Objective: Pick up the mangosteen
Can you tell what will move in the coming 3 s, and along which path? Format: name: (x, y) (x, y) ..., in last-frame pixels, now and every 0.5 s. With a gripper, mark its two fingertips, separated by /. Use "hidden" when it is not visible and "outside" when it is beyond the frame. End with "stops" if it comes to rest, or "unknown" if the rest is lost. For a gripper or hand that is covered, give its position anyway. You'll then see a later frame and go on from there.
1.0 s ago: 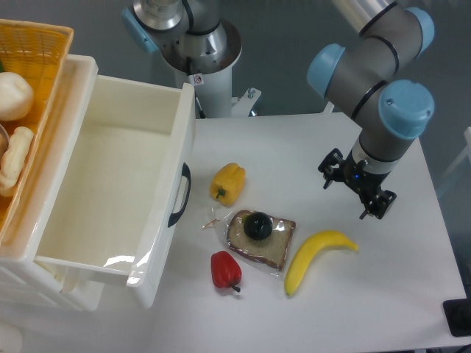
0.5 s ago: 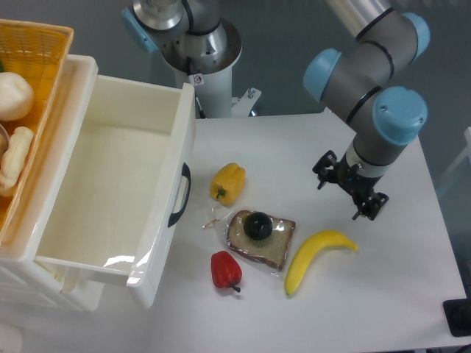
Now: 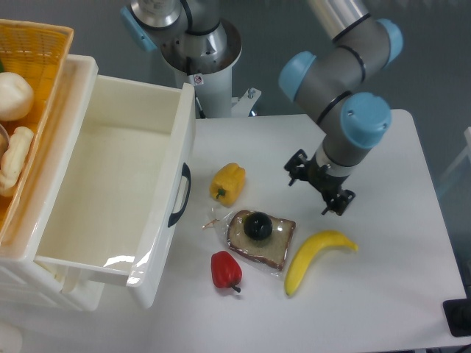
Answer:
dark round mangosteen: (258, 226) (258, 226) (258, 226) (258, 227) (259, 228) (266, 229) (304, 218)
gripper: (324, 209)/(294, 182) (291, 219)/(261, 193) (280, 230)/(251, 204) (280, 239)/(250, 214) (272, 237)/(251, 219) (266, 231)/(261, 227) (310, 226)/(307, 223)

